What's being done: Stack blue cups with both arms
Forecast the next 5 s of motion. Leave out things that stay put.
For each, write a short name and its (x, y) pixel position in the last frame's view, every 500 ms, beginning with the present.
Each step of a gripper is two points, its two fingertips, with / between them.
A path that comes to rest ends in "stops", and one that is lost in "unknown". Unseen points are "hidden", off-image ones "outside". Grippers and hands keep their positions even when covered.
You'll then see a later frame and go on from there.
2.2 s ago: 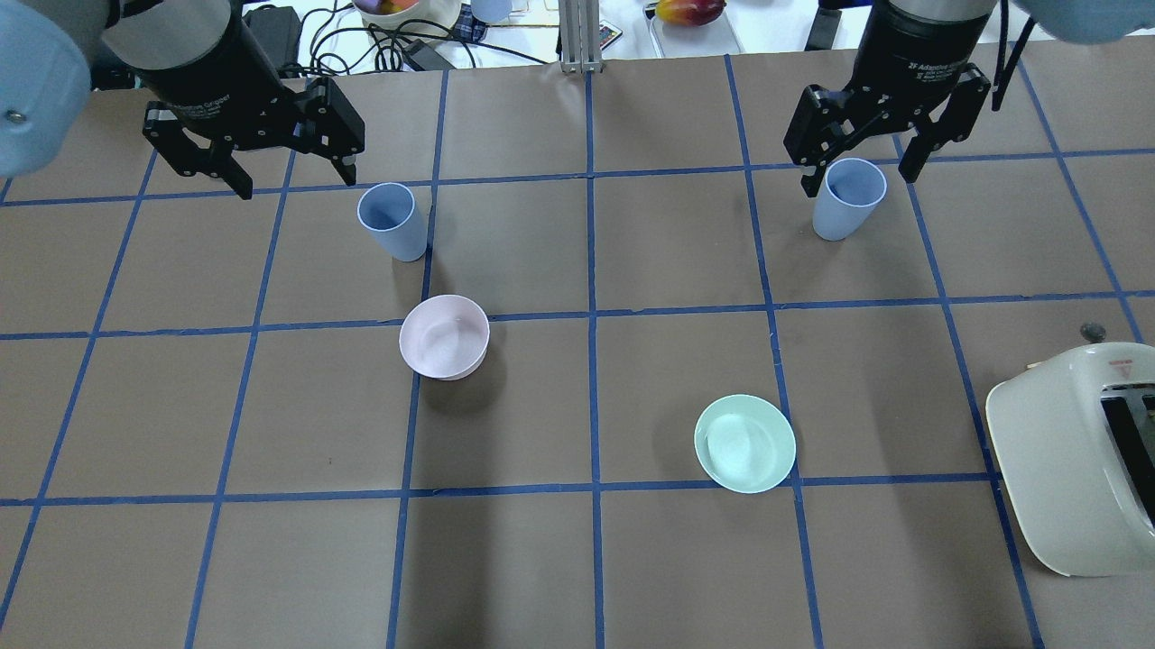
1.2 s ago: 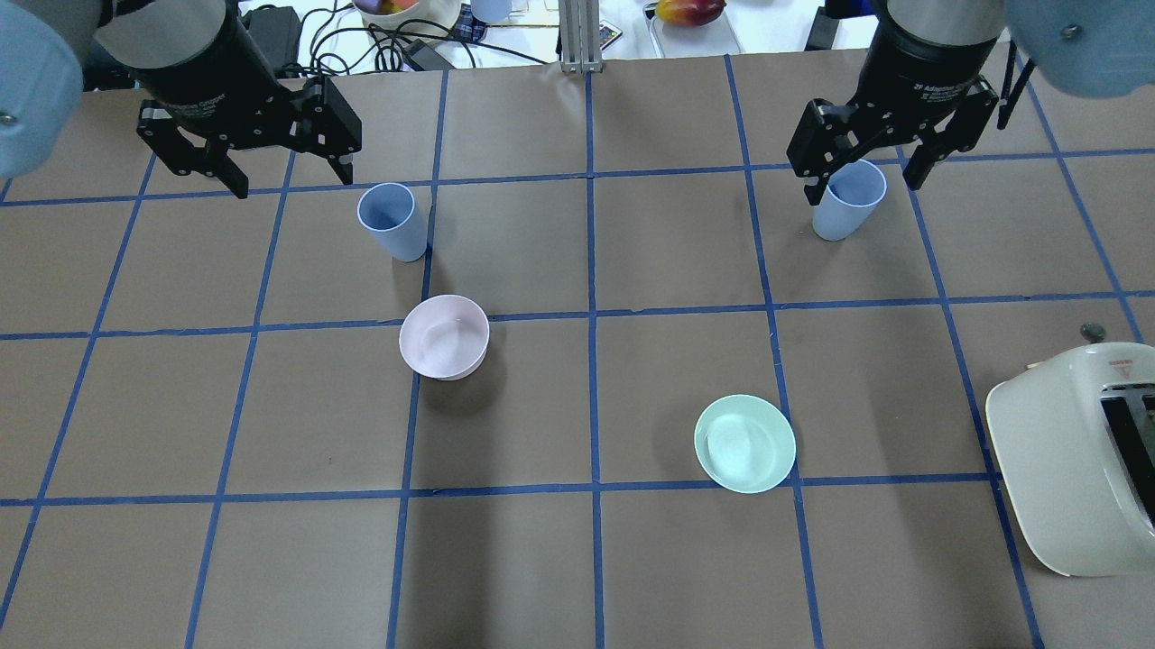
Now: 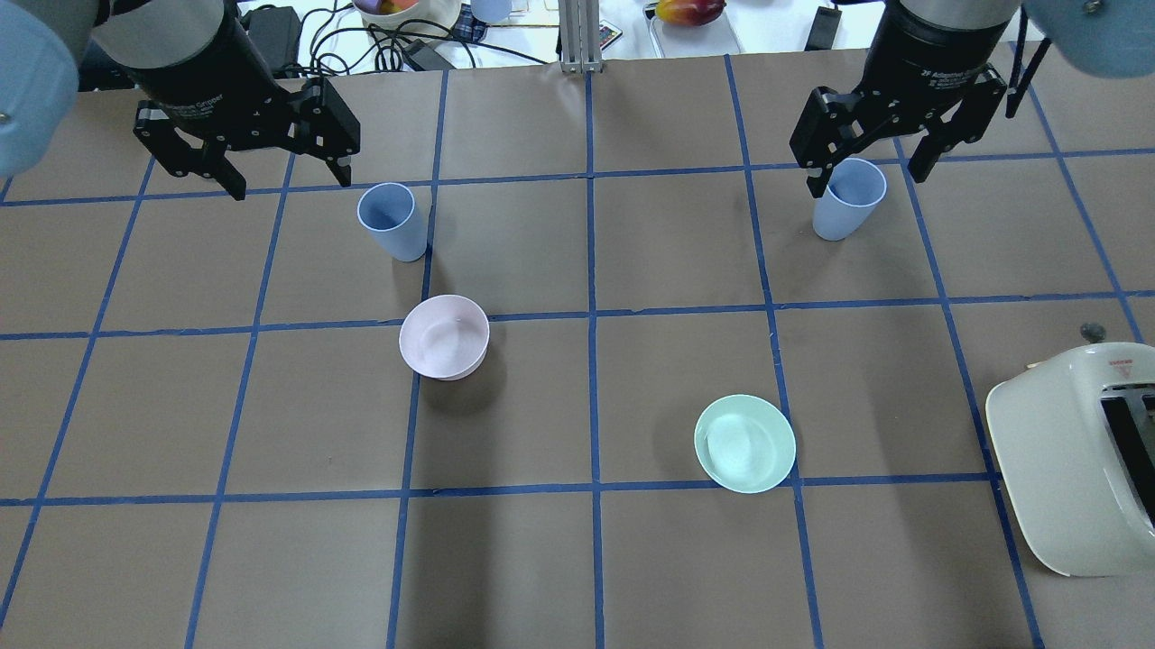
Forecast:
blue cup: (392, 222) (392, 222) (392, 222) (392, 222) (392, 222) (393, 222) (405, 223) (464, 225) (571, 284) (588, 299) (588, 299)
robot's left gripper: (247, 192)/(343, 179) (247, 192)/(343, 179) (254, 187)/(348, 174) (324, 167)/(399, 157) (374, 197)/(438, 190) (396, 216)/(438, 212) (423, 212)/(426, 211) (528, 225)/(531, 224) (612, 281)/(615, 281) (592, 271)/(622, 263) (474, 203)/(555, 192)
robot's right gripper: (817, 190)/(910, 177) (817, 194)/(909, 180) (825, 194)/(917, 181) (824, 187)/(912, 175) (883, 139)/(961, 122) (880, 140)/(946, 119) (864, 162)/(924, 145) (858, 187)/(912, 172) (876, 205)/(889, 202) (889, 194)/(893, 194) (868, 186)/(872, 186)

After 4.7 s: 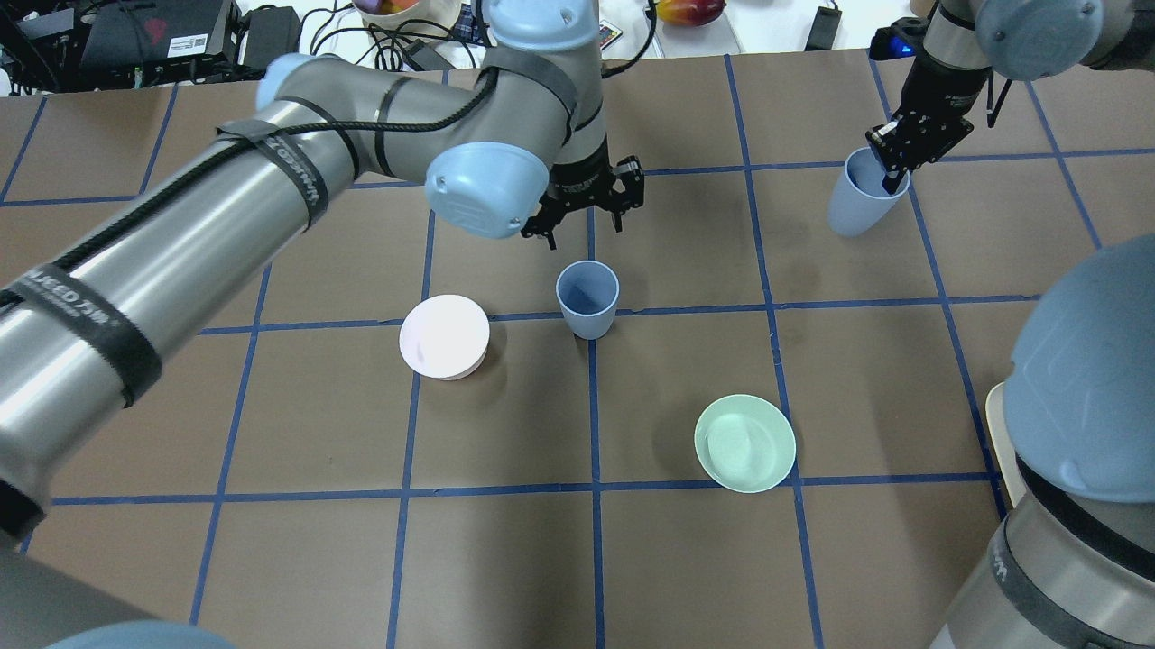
blue cup: (866, 191) (810, 181) (730, 191) (639, 230) (602, 236) (597, 251) (596, 251) (591, 251) (586, 256) (585, 270) (585, 278)
robot's left gripper: (554, 241)/(609, 226) (416, 192)/(506, 182) (285, 245)/(383, 234) (248, 209)/(343, 197) stops
robot's right gripper: (889, 187)/(893, 186) (849, 182)/(853, 182) (743, 193)/(748, 193) (675, 229)/(680, 229) (632, 239)/(637, 239) (630, 252)/(634, 252) (629, 255)/(633, 255) (623, 252)/(628, 252) (617, 259)/(621, 259) (616, 262)/(622, 262) (595, 247)/(651, 249)

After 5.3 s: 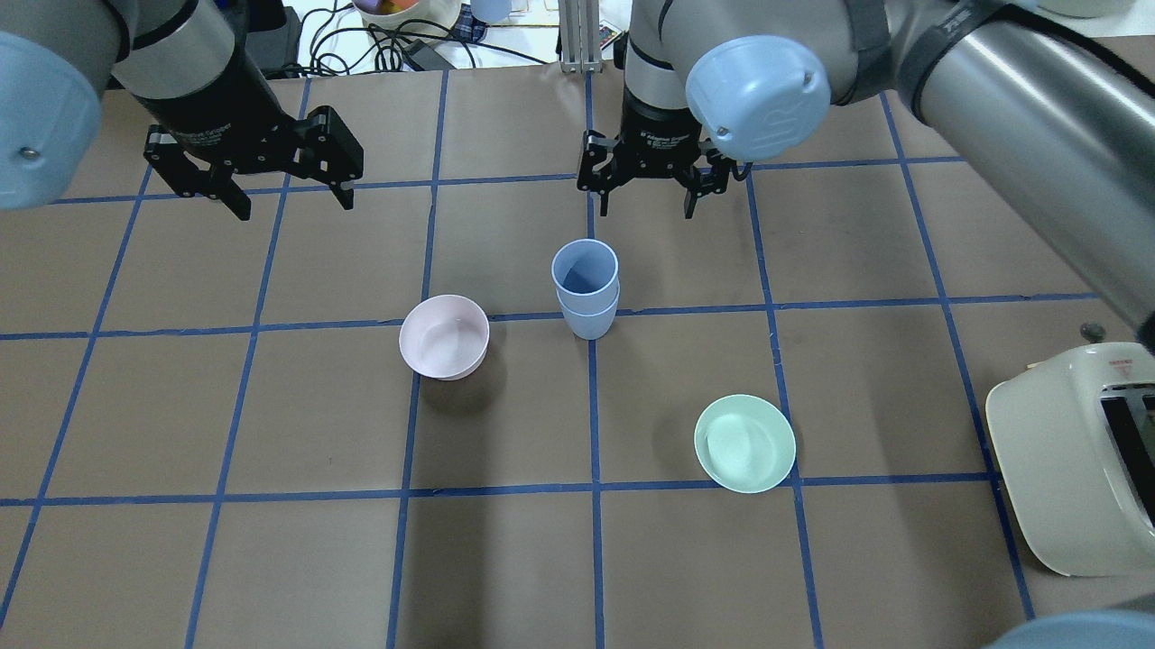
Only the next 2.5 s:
robot's right gripper: (610, 210)/(686, 213) (707, 182)/(794, 182) (767, 200)/(860, 199) (787, 216)/(883, 211) stops

